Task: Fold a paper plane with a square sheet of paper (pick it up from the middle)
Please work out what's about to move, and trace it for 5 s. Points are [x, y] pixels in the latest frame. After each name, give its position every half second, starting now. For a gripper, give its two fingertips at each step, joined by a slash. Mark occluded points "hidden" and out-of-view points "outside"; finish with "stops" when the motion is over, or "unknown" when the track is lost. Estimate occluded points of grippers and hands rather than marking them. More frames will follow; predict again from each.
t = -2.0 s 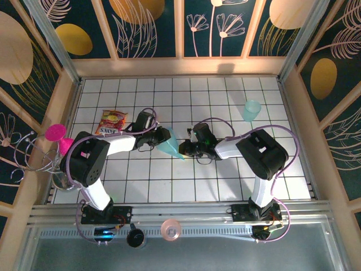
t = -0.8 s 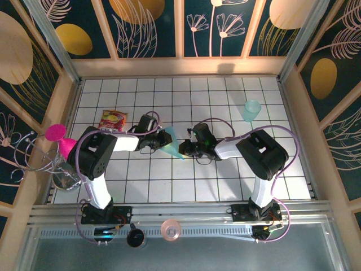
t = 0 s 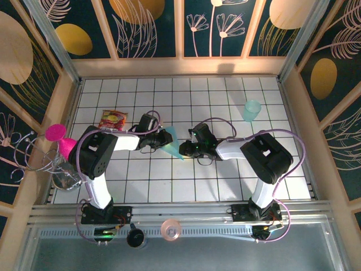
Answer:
robot's left gripper: [170, 141]/[172, 140] [170, 141]/[172, 140] [170, 141]/[172, 140] [171, 139]/[173, 138] [171, 139]/[174, 138] [171, 139]/[174, 138] [171, 139]/[174, 138] [171, 138]/[174, 137] [172, 135]/[175, 134] stops

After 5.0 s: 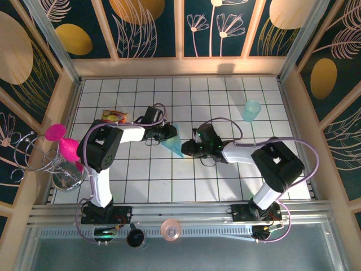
robot's right gripper: [182, 149]/[186, 150] [175, 143]/[177, 144] [176, 147]/[178, 147] [177, 148]/[179, 149] [176, 148]/[178, 149] [175, 148]/[176, 148] [177, 150]/[178, 150] [178, 152]/[179, 152] [180, 155]/[181, 155] stops

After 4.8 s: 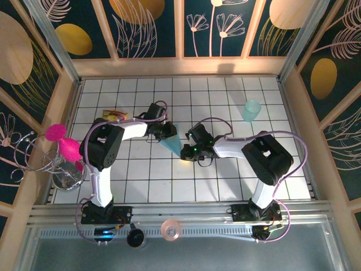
robot's left gripper: [173, 135]/[175, 134] [173, 135]/[175, 134] [173, 134]/[175, 134] [171, 132]/[173, 131] [175, 142]/[177, 141] [176, 143]/[178, 142] [174, 135]/[176, 134] [163, 116]/[165, 115] [156, 116]/[160, 114] [158, 132]/[162, 129] [158, 130]/[162, 127]
robot's right gripper: [181, 157]/[182, 157] [178, 147]/[178, 147] [178, 149]/[178, 149] [180, 151]/[180, 151] [180, 152]/[180, 152] [181, 153]/[181, 153] [182, 152]/[182, 152] [183, 151]/[184, 151] [182, 128]/[186, 129] [180, 135]/[185, 136] [181, 136]/[181, 136]

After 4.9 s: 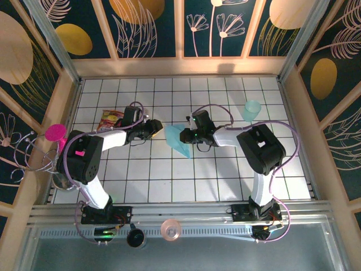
light blue folded paper: [177, 139] [179, 123] [174, 119] [174, 115] [174, 114] [170, 110] [164, 107] [161, 108] [171, 121] [175, 123] [174, 124]
robot's left gripper: [159, 130]/[162, 127] [163, 123]/[166, 119] [173, 119]/[175, 116] [174, 119]/[176, 116] [175, 115]/[176, 114] [175, 117]/[175, 116] [171, 114]/[171, 114] [157, 113]/[157, 113] [163, 126]/[163, 127] [166, 129]/[170, 131] [180, 134]/[188, 136]
robot's right gripper: [180, 137]/[181, 137] [180, 120]/[180, 120] [177, 116]/[177, 116] [178, 111]/[178, 111] [178, 111]/[178, 111] [182, 110]/[184, 112] [201, 108]/[206, 110] [210, 113]/[217, 116] [217, 117]/[224, 121] [218, 117]/[225, 121] [219, 117]/[227, 122]

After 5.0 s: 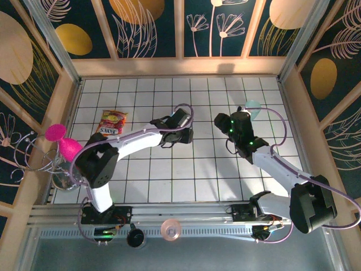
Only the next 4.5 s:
light blue folded paper: [174, 124] [173, 125] [172, 126] [171, 127] [175, 132] [177, 135] stops
robot's left gripper: [180, 134]/[188, 136] [163, 127]/[173, 127] [162, 128]/[171, 127] [162, 131]/[171, 130] [167, 135]/[173, 133] [170, 141]/[173, 139] stops
robot's right gripper: [219, 117]/[227, 123] [213, 120]/[221, 126] [208, 123]/[216, 128] [205, 123]/[214, 129] [203, 125]/[211, 131] [186, 137]/[191, 143] [181, 140]/[185, 144] [182, 141]/[186, 146] [181, 140]/[183, 144] [179, 138]/[181, 141]

